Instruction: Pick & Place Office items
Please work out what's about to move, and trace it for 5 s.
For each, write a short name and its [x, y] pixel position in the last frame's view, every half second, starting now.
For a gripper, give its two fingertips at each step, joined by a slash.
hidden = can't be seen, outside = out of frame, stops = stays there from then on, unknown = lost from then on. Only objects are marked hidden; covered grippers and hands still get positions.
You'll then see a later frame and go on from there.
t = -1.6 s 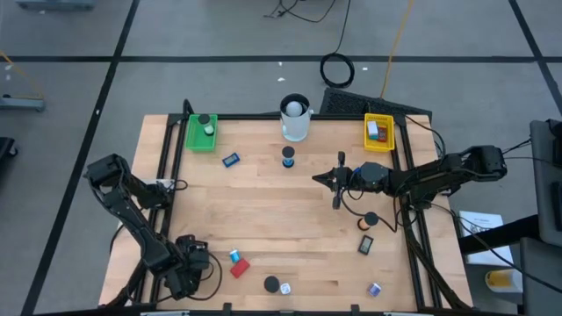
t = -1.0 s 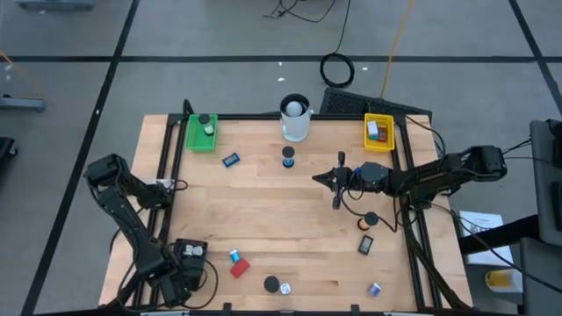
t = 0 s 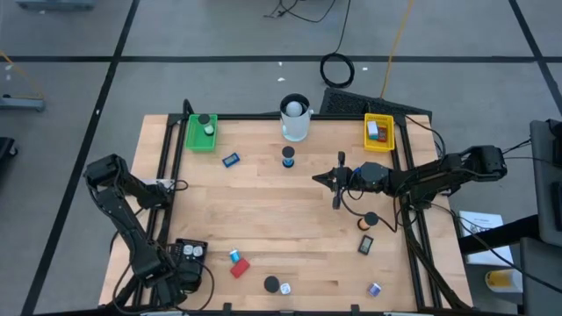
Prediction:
robot's left gripper: [175, 280]/[175, 281] [173, 279]/[173, 279] [175, 269]/[175, 269] [175, 257]/[175, 258] [192, 249]/[192, 250] [238, 224]/[238, 225] [250, 185]/[250, 186] [252, 181]/[252, 182] [252, 188]/[252, 189] [256, 183]/[256, 184] [257, 183]/[257, 184]
robot's right gripper: [312, 177]/[312, 177] [312, 177]/[312, 177] [312, 177]/[312, 177] [312, 177]/[312, 177] [312, 177]/[312, 177] [312, 177]/[312, 177] [313, 174]/[313, 174] [310, 179]/[310, 178] [308, 175]/[309, 174] [304, 163]/[309, 155] [297, 155]/[308, 142]

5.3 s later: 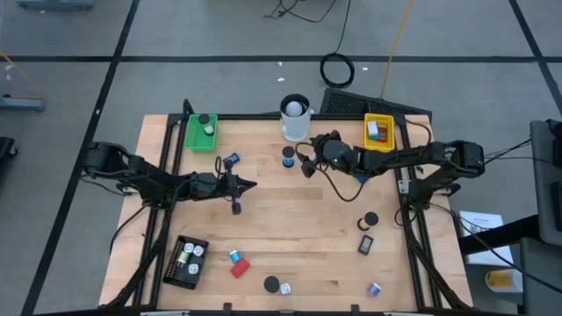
blue hourglass with black caps: [288, 157] [288, 157] [288, 157] [287, 157] [285, 159] [283, 160] [275, 166] [250, 178] [245, 177] stops
robot's left gripper: [257, 183]/[257, 184] [257, 183]/[257, 184] [257, 183]/[257, 184] [248, 174]/[248, 174] [246, 174]/[246, 174] [246, 174]/[246, 175] [243, 167]/[243, 167] stops
robot's right gripper: [297, 151]/[310, 139] [287, 156]/[298, 142] [282, 159]/[290, 145] [282, 158]/[288, 146] [280, 159]/[286, 147] [278, 159]/[282, 150] [266, 168]/[268, 160] [243, 179]/[244, 170] [240, 177]/[241, 168] [241, 176]/[243, 164] [247, 172]/[251, 155]

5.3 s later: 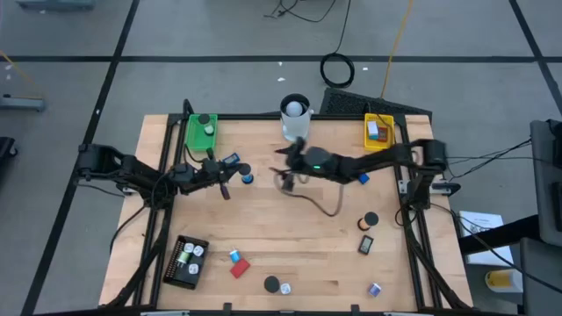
robot's left gripper: [243, 164]/[243, 165] [252, 165]/[253, 169] [257, 163]/[262, 175] [243, 166]/[252, 182] [245, 165]/[256, 182] [244, 163]/[254, 179] [241, 159]/[252, 175] [240, 159]/[250, 176] [243, 162]/[250, 173] [242, 158]/[248, 167] [211, 147]/[219, 154]
robot's right gripper: [276, 164]/[281, 151] [311, 162]/[312, 161] stops

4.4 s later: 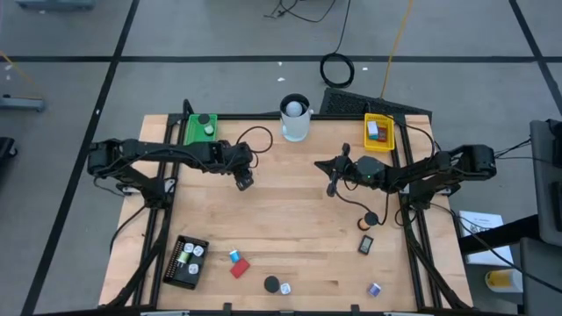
robot's left gripper: [243, 160]/[249, 169] [217, 150]/[225, 158] [195, 137]/[205, 143] [185, 129]/[196, 133] [190, 125]/[201, 127] [192, 123]/[203, 124] [193, 125]/[204, 126] [193, 124]/[204, 125] [191, 123]/[206, 126] [191, 124]/[205, 128] [191, 128]/[199, 133]

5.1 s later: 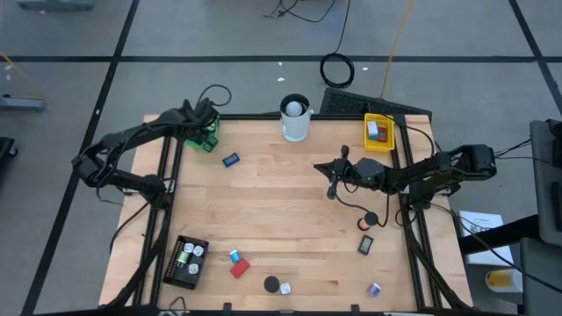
robot's left gripper: [195, 130]/[200, 134] [201, 132]/[202, 132] [204, 134]/[204, 134] [203, 131]/[203, 131] [201, 133]/[201, 133] [199, 134]/[199, 134] [200, 134]/[200, 134] [198, 132]/[198, 133] [196, 131]/[196, 131] [199, 134]/[199, 134] [209, 137]/[209, 137]

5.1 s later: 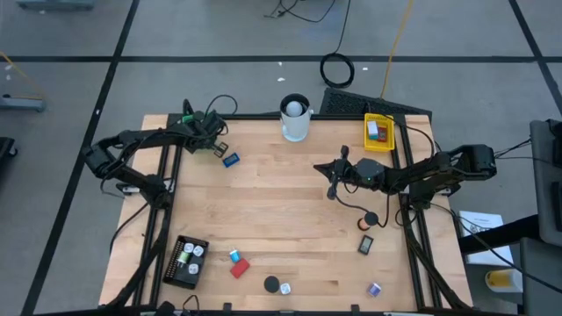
robot's left gripper: [210, 137]/[210, 137] [213, 136]/[213, 136] [213, 130]/[214, 130] [237, 145]/[238, 145] [250, 172]/[250, 172] [250, 178]/[250, 179] [250, 176]/[250, 176] [250, 176]/[250, 177] [249, 175]/[249, 175] [241, 188]/[241, 189] [242, 186]/[242, 187]
robot's right gripper: [314, 166]/[314, 166] [314, 166]/[314, 166] [314, 166]/[314, 166] [314, 166]/[314, 166] [326, 163]/[326, 162] [360, 174]/[363, 172] [354, 175]/[365, 168] [353, 180]/[364, 171] [356, 178]/[362, 173] [362, 148]/[369, 146] [373, 126]/[381, 125]

